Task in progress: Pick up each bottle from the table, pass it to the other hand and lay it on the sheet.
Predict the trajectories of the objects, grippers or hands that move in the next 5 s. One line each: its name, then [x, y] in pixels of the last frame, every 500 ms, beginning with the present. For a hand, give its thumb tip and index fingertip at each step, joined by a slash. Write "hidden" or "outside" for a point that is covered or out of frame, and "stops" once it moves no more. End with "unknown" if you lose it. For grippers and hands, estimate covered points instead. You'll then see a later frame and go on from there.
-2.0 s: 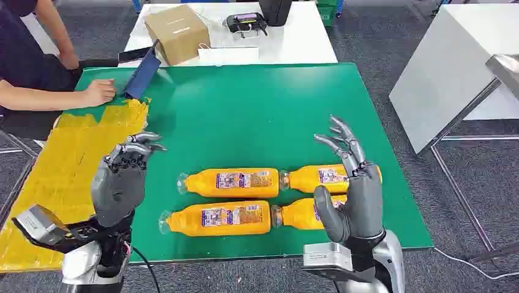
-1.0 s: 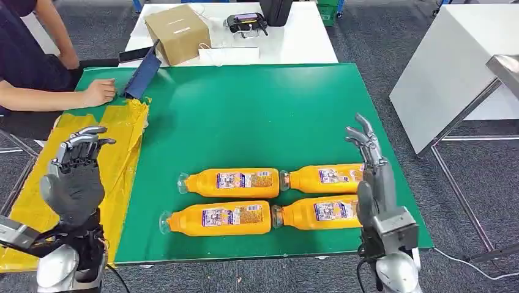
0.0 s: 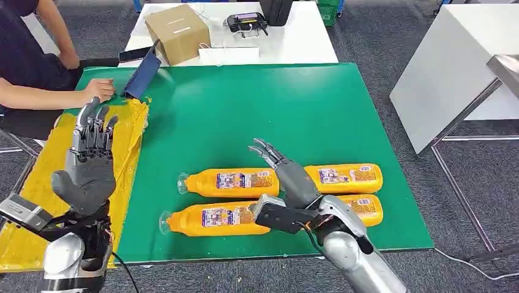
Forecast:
orange juice bottle: [219, 219] [219, 219] [219, 219] [219, 219] [219, 220] [221, 225] [240, 195] [258, 164] [261, 153] [235, 153] [205, 161]
orange juice bottle: [331, 212] [331, 212] [331, 212] [331, 212] [331, 212] [332, 212] [337, 212] [341, 212] stops
left robot hand: [57, 172]/[96, 99] [60, 165]/[101, 95] [65, 159]/[105, 91] [71, 153]/[114, 87] [83, 142]/[127, 81] [89, 129]/[131, 74] [79, 141]/[107, 85] [68, 153]/[83, 97] [124, 189]/[120, 109] [167, 202]/[154, 126] [175, 207]/[156, 140]
right robot hand: [252, 208]/[249, 147] [240, 215]/[233, 168] [226, 217]/[224, 178] [223, 231]/[220, 196] [223, 237]/[216, 205] [236, 244]/[218, 213] [242, 221]/[248, 189] [247, 199]/[278, 164] [248, 191]/[284, 156] [232, 193]/[256, 148] [215, 199]/[219, 148]

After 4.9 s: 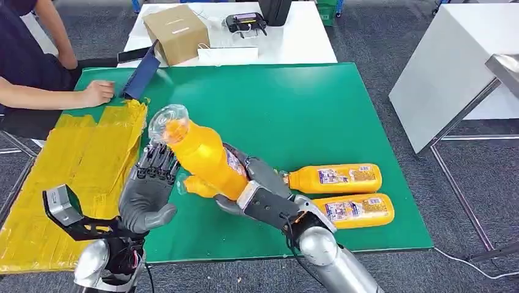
orange juice bottle: [208, 159] [191, 170] [174, 181] [167, 187] [174, 189] [172, 189] [112, 172] [79, 165] [91, 176] [104, 184] [110, 185]
left robot hand: [174, 208]/[154, 141] [176, 204]/[163, 136] [177, 201]/[172, 131] [176, 203]/[165, 155] [182, 202]/[174, 158] [181, 201]/[172, 157] [139, 179]/[133, 144] [117, 171]/[114, 140] [125, 183]/[125, 153] [131, 193]/[137, 164] [137, 194]/[144, 165]
right robot hand: [217, 197]/[223, 146] [208, 205]/[205, 155] [199, 212]/[187, 165] [195, 217]/[179, 170] [193, 223]/[178, 159] [193, 221]/[184, 165] [228, 183]/[229, 138] [251, 162]/[258, 121] [253, 168]/[258, 124] [252, 175]/[254, 130] [247, 183]/[246, 140]

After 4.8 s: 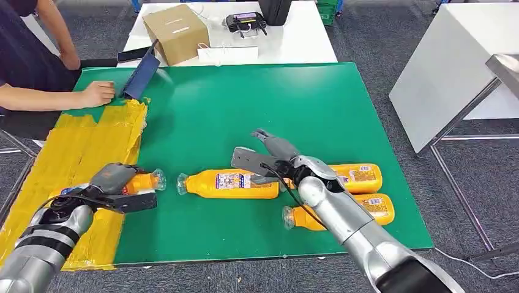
orange juice bottle: [109, 186] [111, 184] [113, 181] [101, 175] [69, 164] [36, 152] [77, 85] [99, 76] [109, 87] [112, 83] [112, 83]
orange juice bottle: [232, 184] [231, 186] [229, 187] [229, 188] [232, 188] [234, 188] [234, 144] [201, 145] [159, 158] [138, 180] [132, 185]
left robot hand: [134, 195]/[141, 168] [141, 191]/[148, 161] [148, 188]/[155, 154] [149, 182]/[157, 146] [141, 173]/[152, 137] [133, 164]/[148, 129] [83, 172]/[117, 129] [114, 185]/[116, 133] [159, 201]/[122, 139] [161, 206]/[136, 125] [157, 208]/[134, 129]
right robot hand: [251, 179]/[251, 134] [241, 190]/[239, 150] [231, 201]/[226, 167] [229, 207]/[224, 176] [241, 205]/[235, 174] [253, 204]/[247, 172] [245, 179]/[256, 139] [223, 184]/[227, 137] [199, 197]/[188, 143] [185, 210]/[171, 162] [180, 215]/[165, 166]
human hand on the left: [113, 82]/[115, 89] [106, 82]/[109, 89] [98, 82]/[103, 88] [85, 91]/[87, 101] [63, 115]/[56, 134] [41, 138]/[24, 167] [85, 92]/[94, 108] [98, 88]/[111, 101] [96, 93]/[107, 107] [96, 93]/[106, 106] [96, 96]/[97, 104]

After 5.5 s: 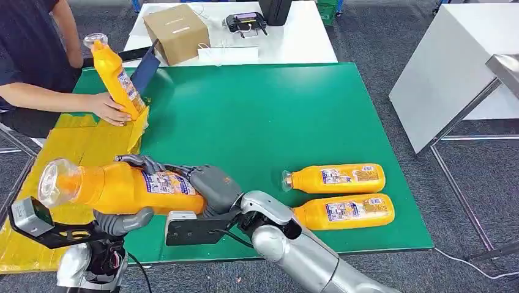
orange juice bottle: [118, 81] [101, 83] [104, 83] stops
orange juice bottle: [126, 189] [137, 184] [102, 171] [54, 211] [73, 215] [91, 210] [85, 199] [68, 175] [51, 151] [52, 101] [72, 85]
left robot hand: [152, 211]/[130, 158] [162, 202]/[136, 154] [104, 193]/[113, 151] [84, 223]/[84, 189] [102, 230]/[108, 195] [125, 231]/[131, 190] [119, 223]/[124, 181] [88, 201]/[99, 157] [57, 178]/[74, 133] [52, 171]/[71, 127] [51, 166]/[71, 123]
right robot hand: [176, 217]/[161, 165] [187, 212]/[186, 157] [243, 193]/[255, 133] [296, 204]/[299, 144] [304, 205]/[302, 145] [301, 207]/[296, 148] [308, 212]/[304, 158] [326, 224]/[325, 178] [345, 235]/[346, 198] [355, 231]/[361, 196] [357, 223]/[367, 191]
human hand on the left: [114, 96]/[127, 110] [102, 100]/[117, 113] [95, 95]/[105, 115] [88, 94]/[104, 114] [85, 99]/[104, 113] [83, 101]/[102, 110] [72, 108]/[89, 117] [55, 124]/[67, 142] [38, 139]/[45, 167] [51, 114]/[65, 134] [75, 102]/[93, 121]

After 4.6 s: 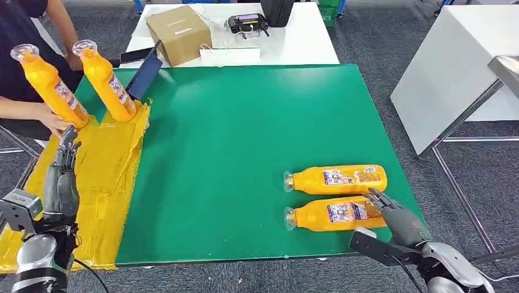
orange juice bottle: [53, 89] [76, 84] stops
orange juice bottle: [342, 212] [342, 212] [342, 212] [340, 215] [328, 206] [280, 145] [266, 101] [259, 82] [262, 112] [224, 130] [199, 153]
left robot hand: [52, 171]/[71, 126] [50, 164]/[71, 122] [54, 157]/[74, 116] [63, 151]/[84, 109] [65, 151]/[85, 107] [31, 177]/[50, 127] [15, 183]/[35, 130] [41, 171]/[56, 121] [115, 179]/[96, 116] [161, 196]/[133, 123] [174, 207]/[149, 128]
right robot hand: [357, 230]/[363, 195] [357, 222]/[367, 190] [354, 229]/[360, 189] [355, 232]/[355, 194] [346, 225]/[343, 189] [289, 180]/[306, 144] [271, 146]/[296, 109] [264, 131]/[291, 90] [271, 156]/[292, 112] [246, 170]/[258, 124] [229, 188]/[232, 142]
human hand on the left: [55, 107]/[71, 125] [79, 101]/[99, 121] stops

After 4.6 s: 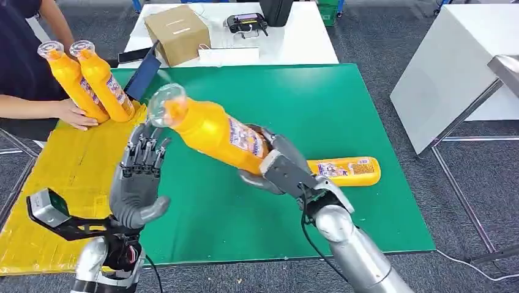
orange juice bottle: [214, 133] [195, 158] [175, 184] [168, 200] [174, 205] [148, 189] [119, 186] stops
left robot hand: [168, 200]/[140, 125] [175, 209]/[151, 129] [182, 218]/[161, 133] [192, 223]/[181, 148] [201, 230]/[182, 170] [164, 208]/[166, 164] [149, 203]/[150, 166] [148, 203]/[148, 168] [154, 201]/[154, 165] [160, 194]/[161, 158] [167, 182]/[171, 147]
right robot hand: [239, 172]/[250, 125] [226, 192]/[228, 146] [214, 213]/[206, 167] [209, 227]/[196, 181] [212, 231]/[201, 184] [301, 204]/[311, 148] [334, 182]/[350, 124] [335, 170]/[345, 117] [335, 175]/[342, 126] [343, 182]/[349, 136] [343, 191]/[337, 152]
human hand on the left: [79, 102]/[98, 122] [79, 102]/[98, 122] [79, 102]/[98, 122] [79, 102]/[98, 122] [79, 102]/[98, 122] [79, 103]/[97, 123] [79, 102]/[98, 122] [80, 102]/[99, 122] [80, 102]/[99, 121] [78, 101]/[95, 121] [78, 131]/[71, 143]

